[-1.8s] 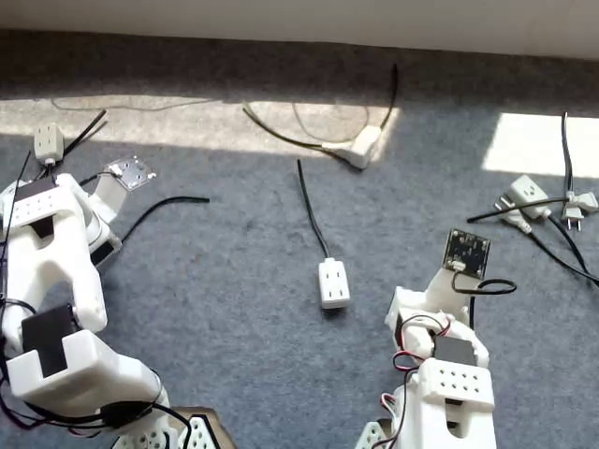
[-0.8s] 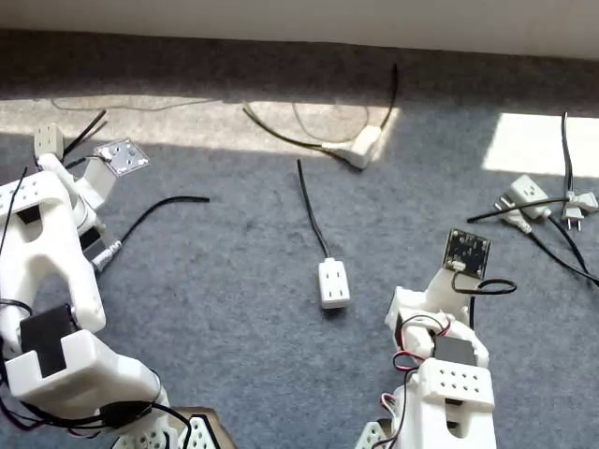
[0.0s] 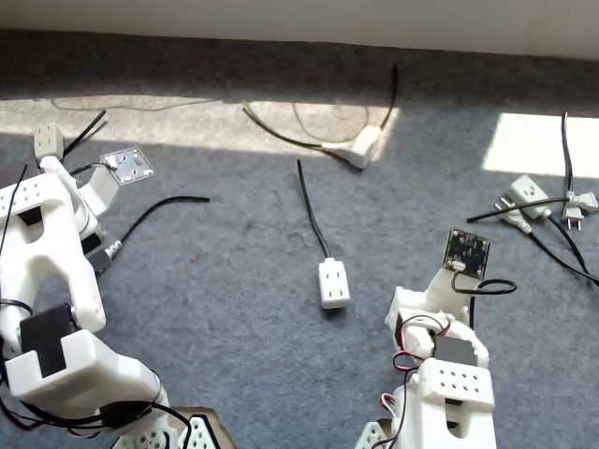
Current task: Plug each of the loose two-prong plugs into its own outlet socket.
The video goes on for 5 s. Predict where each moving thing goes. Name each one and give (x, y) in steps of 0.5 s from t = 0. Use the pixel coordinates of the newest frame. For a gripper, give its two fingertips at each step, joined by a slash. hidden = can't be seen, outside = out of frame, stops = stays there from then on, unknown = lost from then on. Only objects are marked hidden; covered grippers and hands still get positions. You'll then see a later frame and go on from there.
white two-prong plug with black cord: (102, 258) (102, 258) (102, 258) (102, 258) (102, 258) (102, 258) (102, 258) (105, 259) (101, 247) (132, 226) (190, 205)
left gripper: (75, 247)/(97, 273) (80, 250)/(101, 274) (85, 252)/(104, 275) (90, 252)/(109, 276) (95, 251)/(115, 273) (95, 251)/(115, 272) (93, 251)/(112, 273) (96, 254)/(110, 270) (94, 244)/(104, 256) (124, 224)/(137, 234) (180, 205)/(197, 210)

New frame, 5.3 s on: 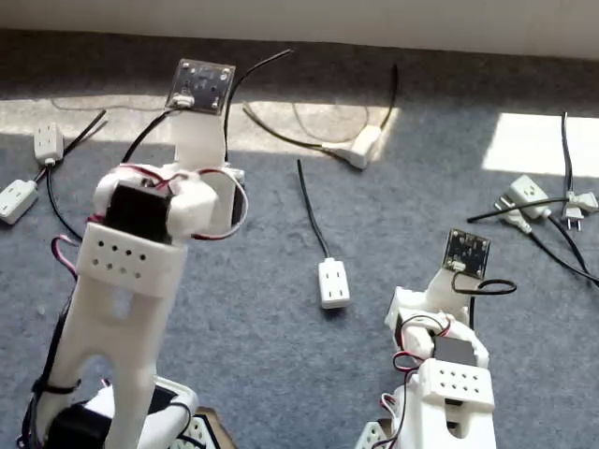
white two-prong plug with black cord: (225, 192) (163, 175) (168, 162) (222, 174) (297, 214) (332, 242) (330, 243) (338, 247) (347, 251) (343, 249) (328, 230)
left gripper: (214, 194)/(234, 196) (156, 173)/(176, 166) (161, 161)/(182, 150) (215, 172)/(237, 165) (289, 211)/(314, 210) (323, 241)/(350, 243) (323, 240)/(347, 242) (335, 238)/(352, 245) (341, 246)/(358, 253) (338, 245)/(354, 251) (322, 226)/(339, 230)
right gripper: (408, 304)/(417, 306) (408, 304)/(417, 306) (375, 272)/(386, 272) (340, 247)/(350, 245) (328, 246)/(335, 243) (340, 247)/(346, 244) (340, 228)/(347, 225) (370, 202)/(377, 201) (382, 198)/(389, 197) (394, 212)/(401, 211) (423, 236)/(430, 235)

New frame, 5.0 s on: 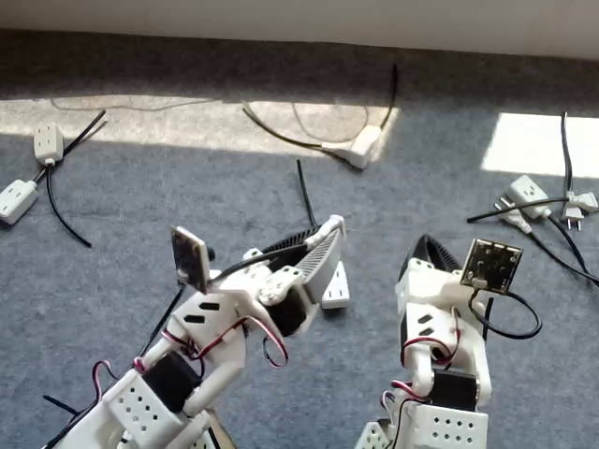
white two-prong plug with black cord: (328, 230) (340, 247) (318, 277) (330, 287) (330, 287) (331, 288) (332, 289) (335, 291) (335, 286) (331, 278) (313, 315)
white outlet socket with black cord: (333, 283) (333, 283) (333, 283) (333, 283) (333, 283) (333, 282) (333, 282) (335, 284) (334, 279) (329, 270) (308, 310)
left gripper: (322, 226)/(339, 230) (333, 242)/(349, 251) (312, 269)/(319, 285) (328, 279)/(331, 297) (329, 278)/(331, 296) (330, 279)/(332, 297) (331, 280)/(333, 298) (334, 282)/(335, 300) (334, 278)/(337, 296) (330, 271)/(334, 289) (312, 307)/(313, 326)
right gripper: (423, 236)/(430, 235) (420, 247)/(427, 246) (423, 260)/(430, 258) (423, 261)/(430, 259) (443, 270)/(451, 269) (473, 287)/(481, 287) (470, 295)/(479, 295) stops

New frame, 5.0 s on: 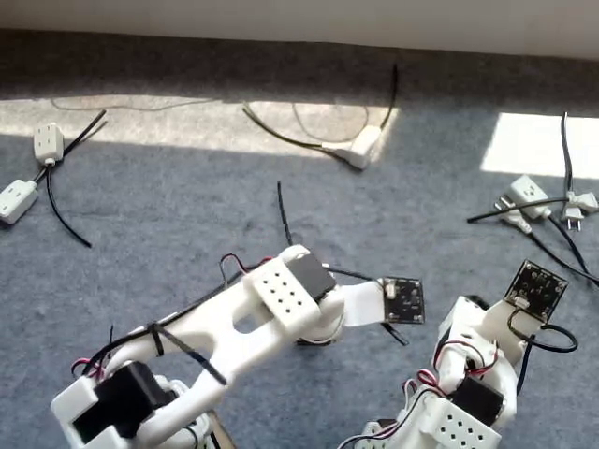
white two-prong plug with black cord: (313, 315) (307, 315) (304, 314) (306, 312) (300, 315) (300, 315) (299, 315) (299, 315) (300, 314) (315, 310) (335, 301)
left gripper: (312, 307)/(313, 326) (306, 304)/(307, 329) (298, 288)/(303, 320) (264, 219)/(283, 258) (165, 160)/(194, 203) (90, 200)/(104, 238) (68, 283)/(91, 293) (62, 362)/(98, 344) (62, 369)/(104, 351) stops
right gripper: (470, 297)/(478, 297) (470, 297)/(478, 297) (469, 296)/(477, 296) (460, 294)/(470, 294) (439, 288)/(460, 292) (404, 268)/(440, 272) (338, 255)/(373, 249) (280, 254)/(312, 239) (282, 290)/(314, 273) (284, 310)/(314, 292) (293, 311)/(319, 296)

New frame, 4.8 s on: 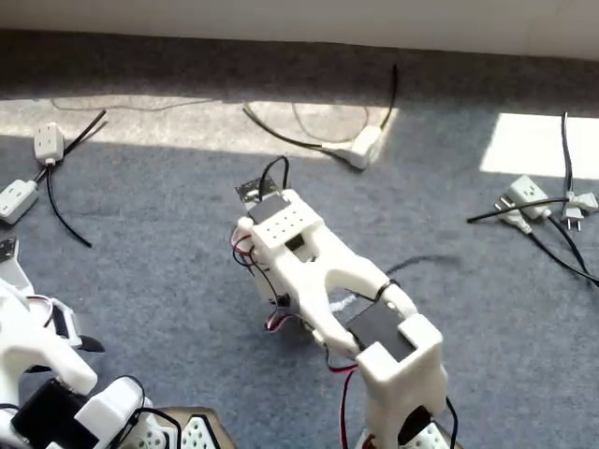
white two-prong plug with black cord: (336, 306) (334, 293) (332, 281) (304, 219) (270, 155) (263, 139) stops
white outlet socket with black cord: (305, 310) (306, 298) (307, 285) (278, 224) (243, 158) (235, 139) stops
left gripper: (62, 369)/(104, 351) (67, 372)/(108, 355) (73, 375)/(112, 359) (76, 376)/(116, 362) (77, 376)/(118, 363) (77, 376)/(118, 363) (77, 376)/(118, 363) (80, 374)/(118, 362) (94, 367)/(117, 357) (105, 360)/(116, 354) (105, 360)/(116, 354)
right gripper: (292, 315)/(319, 300) (294, 304)/(320, 289) (295, 292)/(320, 278) (266, 230)/(290, 216) (230, 163)/(256, 150) (221, 143)/(249, 131) (224, 99)/(264, 88) (229, 11)/(285, 2) outside (557, 164)/(592, 170) (537, 187)/(570, 179)

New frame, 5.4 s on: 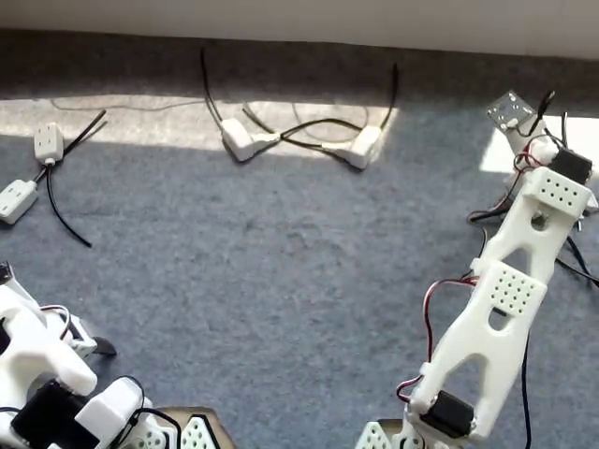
white outlet socket with black cord: (529, 196) (528, 201) (527, 206) (528, 206) (528, 207) (529, 210) (529, 224) (529, 144) (529, 43) (381, 92) hidden
white two-prong plug with black cord: (512, 215) (512, 218) (512, 221) (511, 222) (510, 224) (508, 227) (504, 236) stops
right gripper: (517, 210)/(549, 188) (513, 214)/(546, 191) (510, 218)/(543, 194) (512, 219)/(543, 195) (513, 220)/(543, 197) (515, 223)/(543, 201) (518, 233)/(541, 214) (515, 157)/(546, 143) (511, 62)/(551, 54) (359, 114)/(404, 103) (295, 278)/(319, 264)

